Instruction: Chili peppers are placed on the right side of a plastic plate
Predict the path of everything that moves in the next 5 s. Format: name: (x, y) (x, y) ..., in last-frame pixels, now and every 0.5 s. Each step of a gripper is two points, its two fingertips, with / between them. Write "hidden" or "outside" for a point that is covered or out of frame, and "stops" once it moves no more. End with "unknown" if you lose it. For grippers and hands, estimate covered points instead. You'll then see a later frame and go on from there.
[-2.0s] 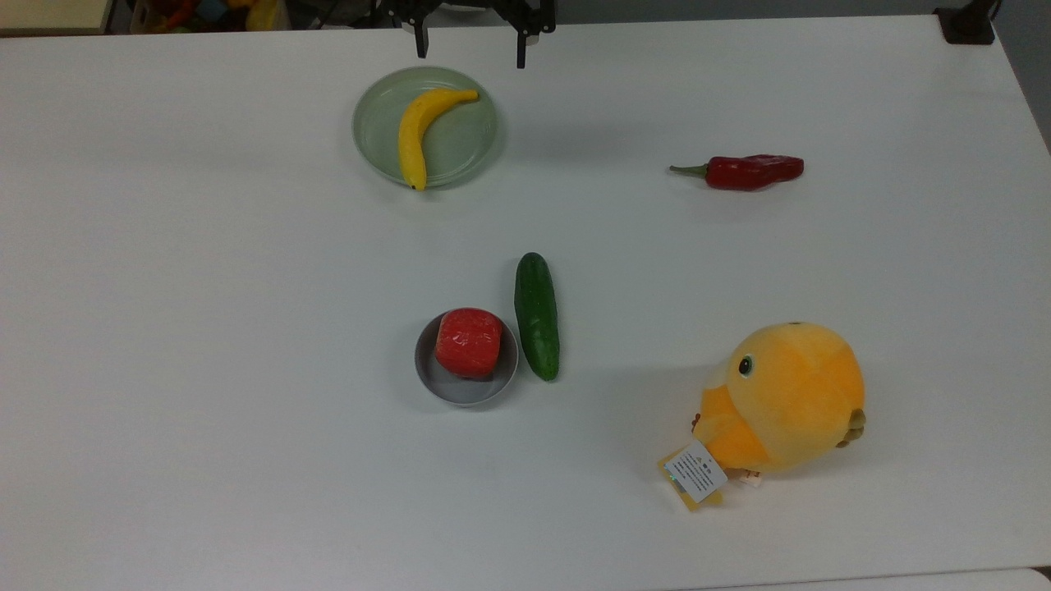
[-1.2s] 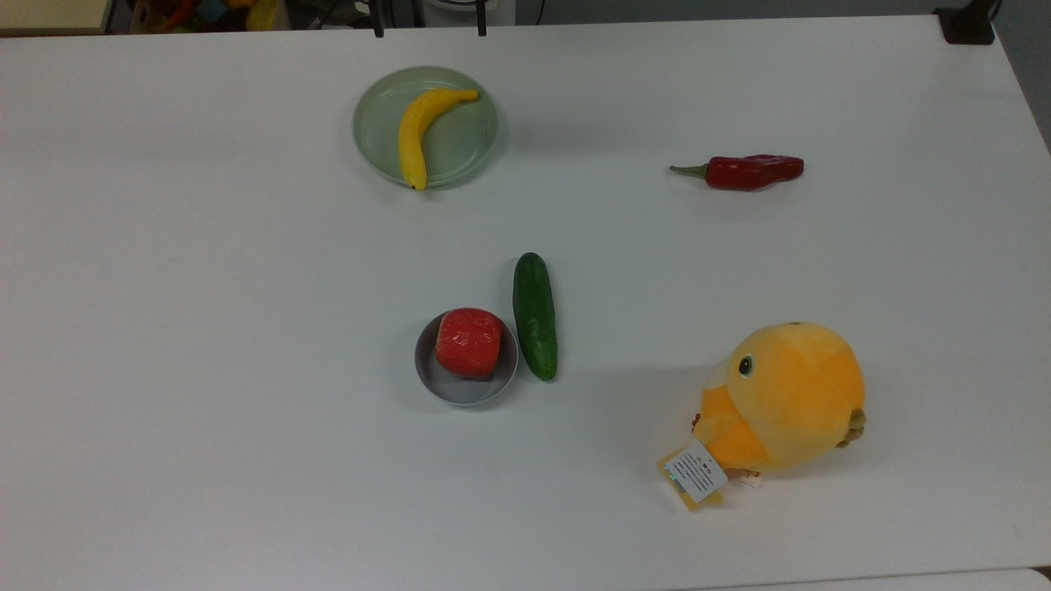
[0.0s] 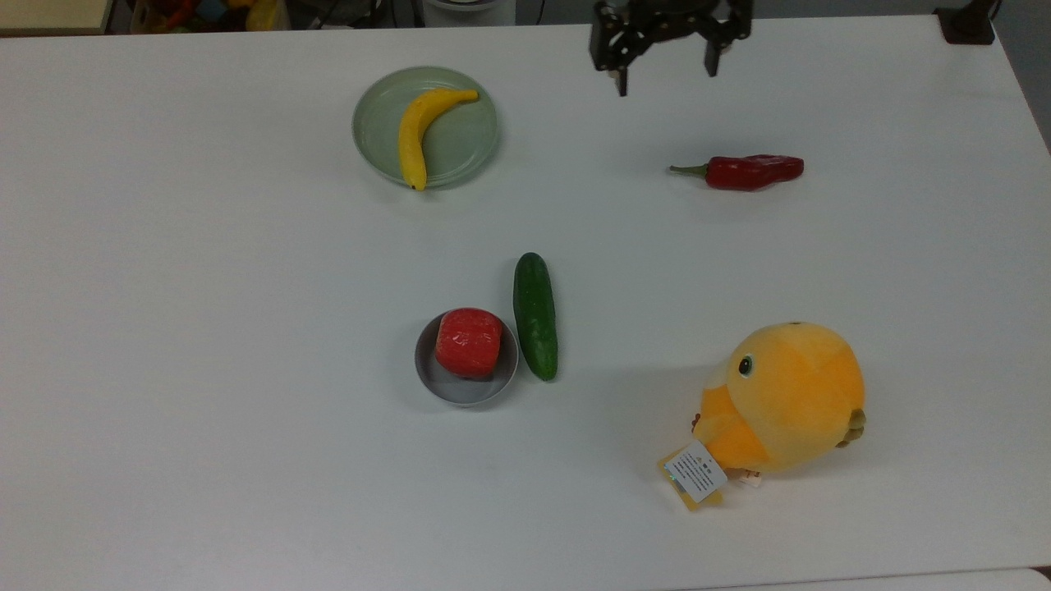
red chili pepper: (746, 171) (746, 171) (746, 171) (746, 171) (746, 171) (746, 171) (746, 171) (739, 177) (741, 176) (722, 174) (624, 171)
gripper: (628, 88)/(708, 71) (731, 114)/(806, 99) (762, 121)/(838, 131) (773, 103)/(832, 139) (746, 122)/(792, 164) (742, 141)/(786, 182) (728, 155)/(769, 195) (735, 173)/(754, 191) (733, 175)/(755, 192) (717, 175)/(746, 185) (609, 180)/(641, 188)

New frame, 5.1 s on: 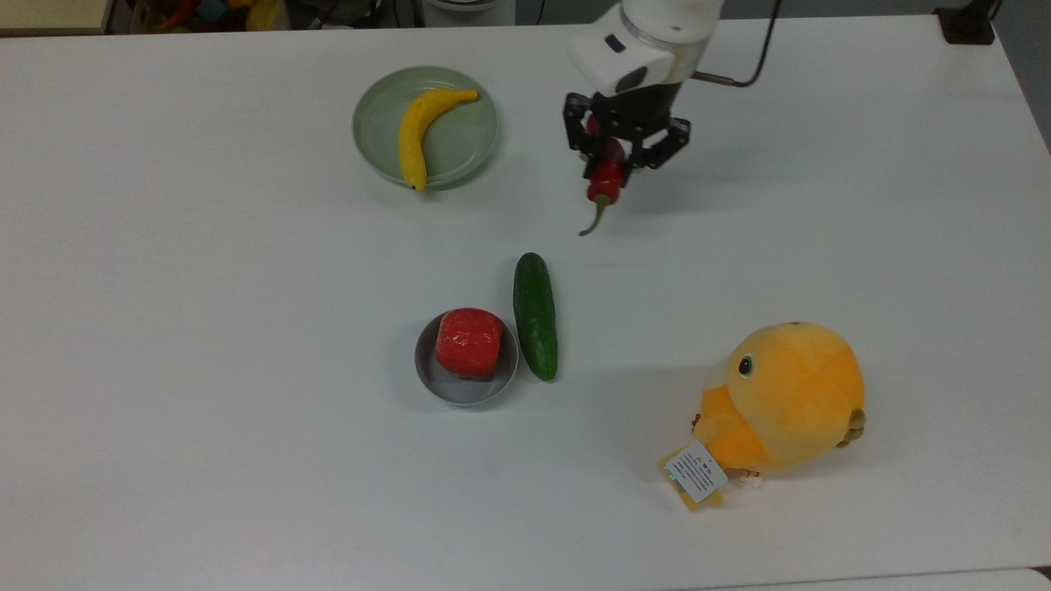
red chili pepper: (606, 171) (462, 149) (355, 135) (315, 123) (312, 130) (312, 139) stops
gripper: (585, 171)/(617, 178) (423, 148)/(456, 155) (343, 135)/(374, 142) (298, 119)/(329, 123) (296, 119)/(326, 120) (303, 148)/(333, 150) (286, 156)/(354, 160) (263, 135)/(343, 151) (326, 106)/(412, 116) (343, 83)/(432, 90) (349, 44)/(439, 47)

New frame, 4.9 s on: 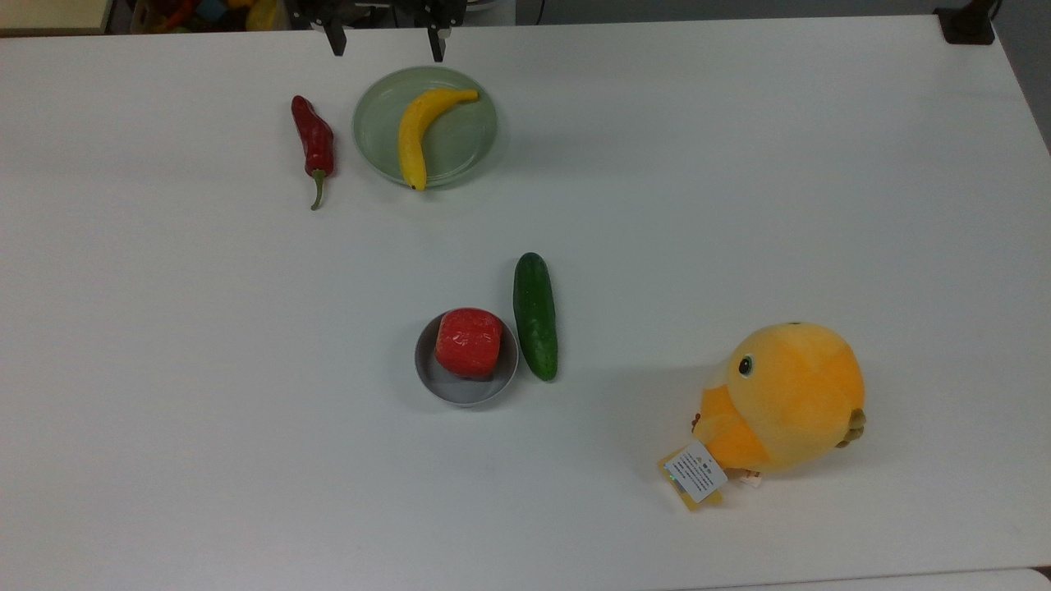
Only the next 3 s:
gripper: (344, 50)/(434, 54) (361, 16)/(453, 14) (358, 15)/(449, 14) (370, 23)/(459, 22) (365, 28)/(454, 27) (327, 51)/(421, 57) (330, 60)/(423, 66)

